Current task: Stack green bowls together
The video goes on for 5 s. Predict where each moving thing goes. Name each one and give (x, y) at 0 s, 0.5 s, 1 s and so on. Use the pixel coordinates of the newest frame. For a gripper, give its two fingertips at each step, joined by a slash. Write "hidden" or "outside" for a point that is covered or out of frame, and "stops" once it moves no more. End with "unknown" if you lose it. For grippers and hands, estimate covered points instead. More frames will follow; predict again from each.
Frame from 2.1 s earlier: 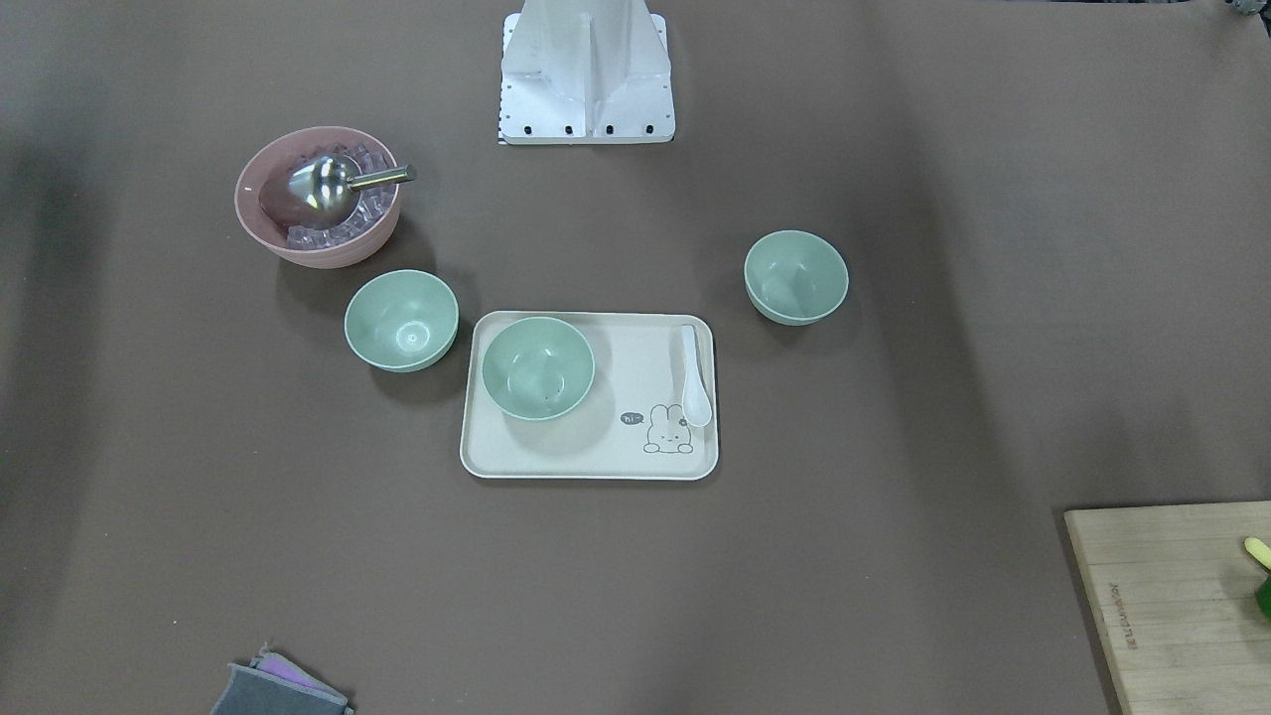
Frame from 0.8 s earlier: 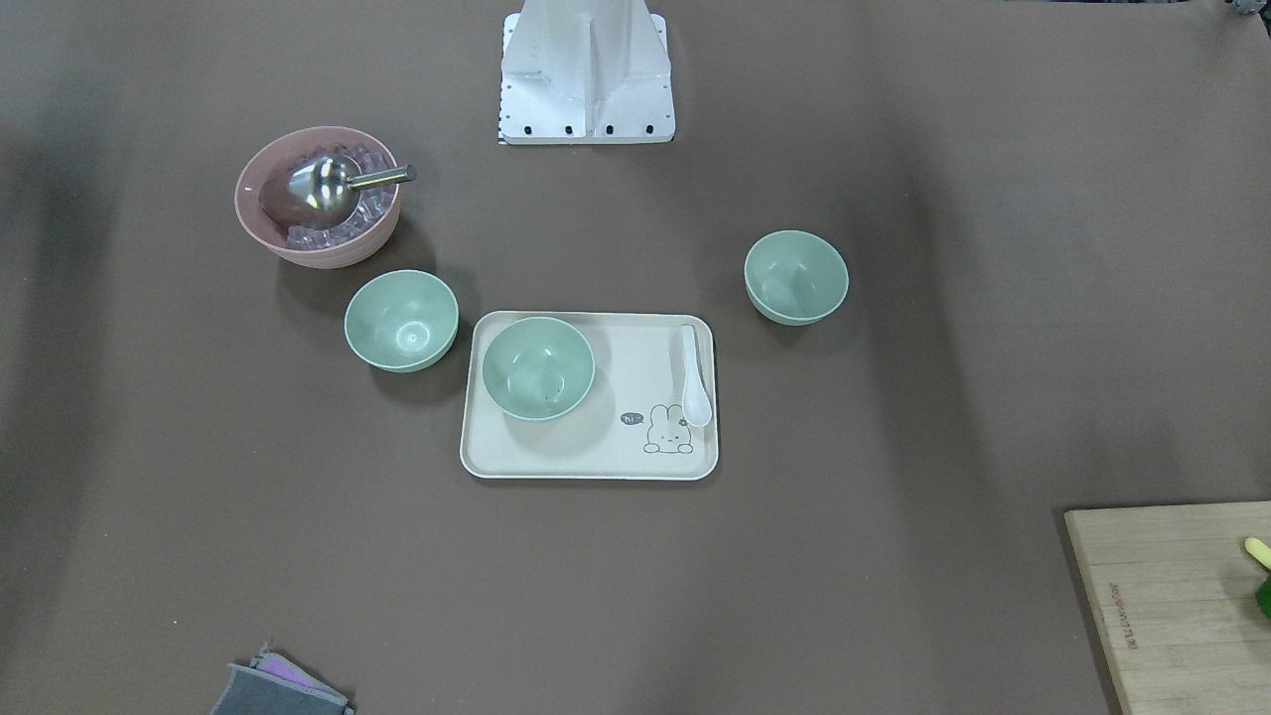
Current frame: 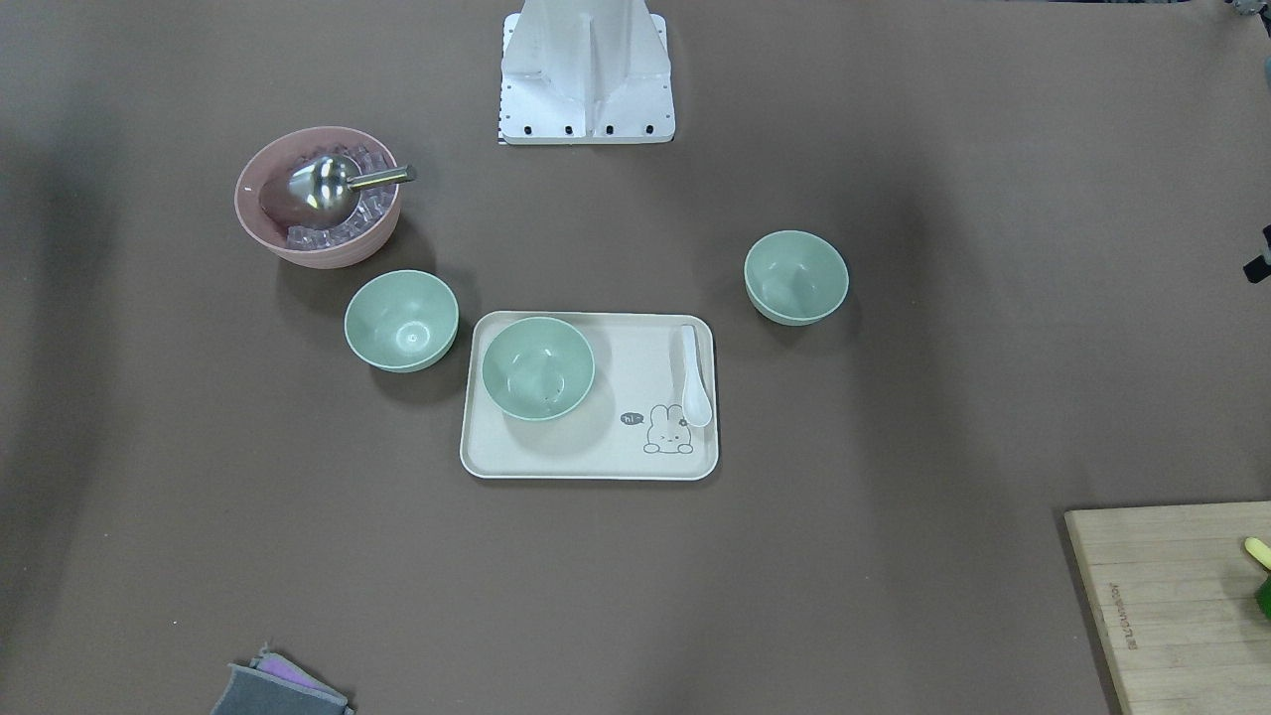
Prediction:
green bowl: (796, 278) (796, 278) (796, 278) (796, 278) (802, 271) (808, 263) (781, 263) (731, 269) (691, 270) (661, 273) (647, 282)
robot's left gripper: outside/(1207, 293) (1067, 308)/(1004, 299) (910, 287)/(850, 280) (865, 275)/(807, 268) (849, 278)/(810, 273) (844, 269)/(841, 268) (826, 270)/(823, 269) (756, 277)/(754, 276) (713, 275)/(711, 275) (711, 279)/(707, 279) (699, 288)/(696, 288)
robot's right gripper: outside outside outside outside (41, 281)/outside (90, 282)/(6, 295) (190, 287)/(108, 308) (322, 331)/(252, 369) (372, 352)/(315, 398) (394, 344)/(340, 390) (396, 355)/(382, 366)

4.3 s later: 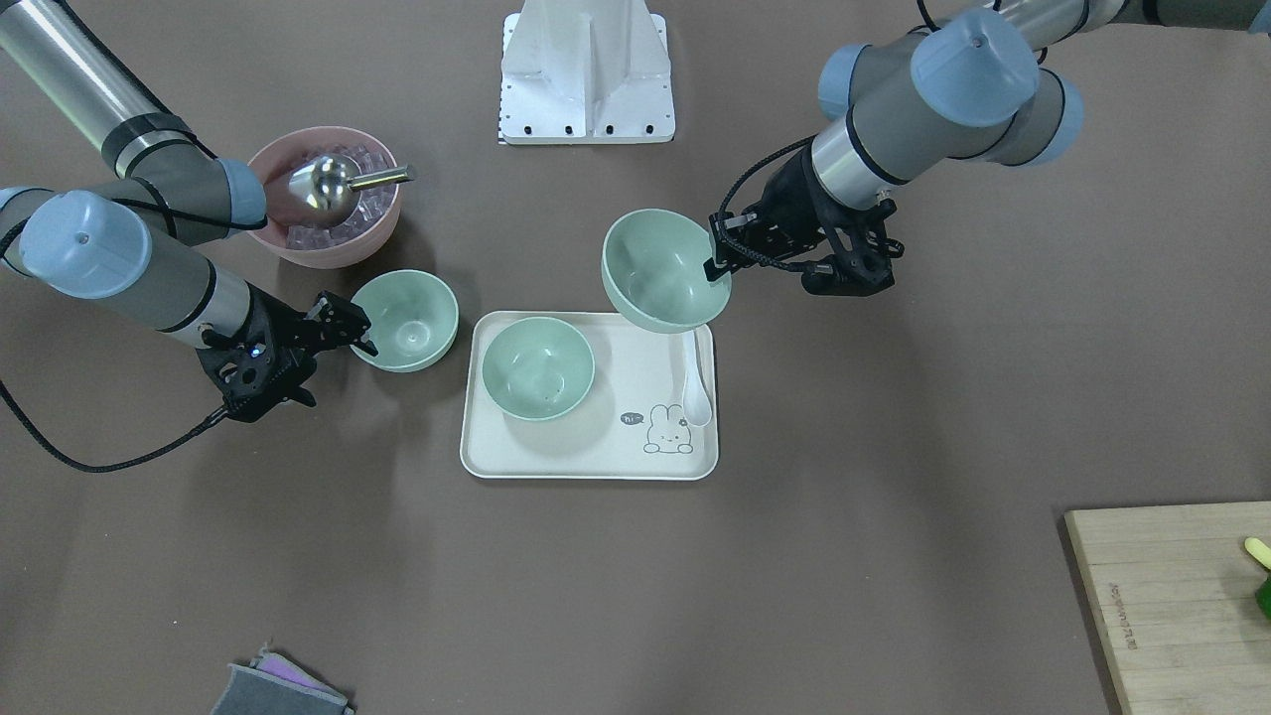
green bowl: (665, 270) (652, 279) (638, 288) (609, 297) (563, 306) (550, 322) (545, 340) (539, 357) stops
green bowl: (401, 320) (396, 332) (392, 344) (371, 362) (335, 388) (328, 396) (328, 399) (328, 402) (361, 393) (406, 378) (490, 366)
robot's left gripper: (711, 279)/(708, 279) (704, 286)/(701, 286) (694, 291)/(691, 291) (652, 293)/(649, 293) (600, 322)/(597, 321) (596, 337)/(593, 337) (596, 342)/(581, 341) (625, 356)/(565, 352) (712, 372)/(645, 373) (832, 368)/(767, 366) (860, 371)/(796, 370)
robot's right gripper: (388, 346)/(333, 393) (400, 349)/(367, 376) (386, 362)/(383, 364) (332, 397)/(329, 399) (284, 427)/(281, 429) (270, 438)/(266, 440) (269, 439)/(266, 441) (277, 440)/(274, 442) (312, 427)/(309, 429) (373, 404)/(371, 406) (480, 380)/(478, 381)

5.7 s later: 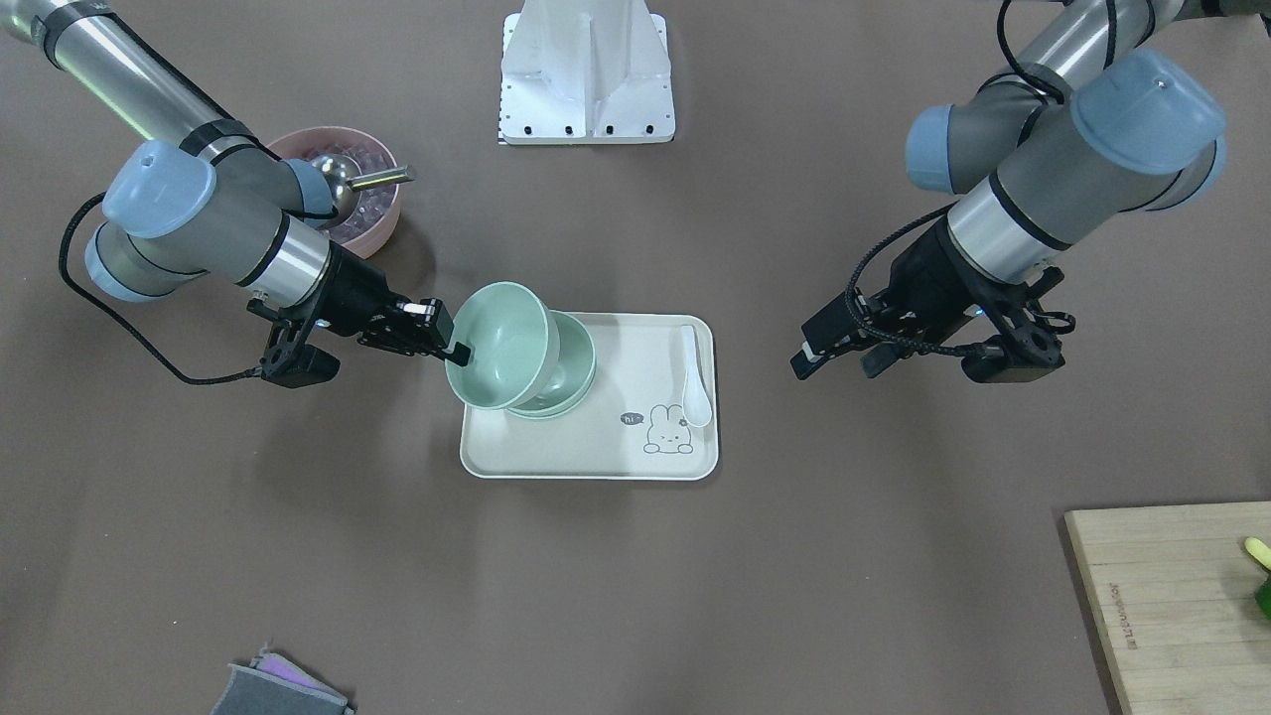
green bowl: (502, 346) (509, 337) (515, 330) (521, 339) (527, 348) stops
robot's left gripper: (861, 372)/(798, 372) (863, 373)/(799, 372) (864, 373)/(801, 373) (865, 374)/(801, 374) (866, 375)/(803, 375) (871, 377)/(808, 378) (1033, 401)/(967, 397) outside/(1245, 389) outside outside outside
robot's right gripper: (472, 360)/(469, 360) (479, 351)/(477, 352) (483, 346)/(481, 346) (489, 344)/(487, 345) (486, 345)/(452, 355) (457, 353)/(407, 368) (308, 430)/(252, 439) (59, 488)/outside outside outside outside

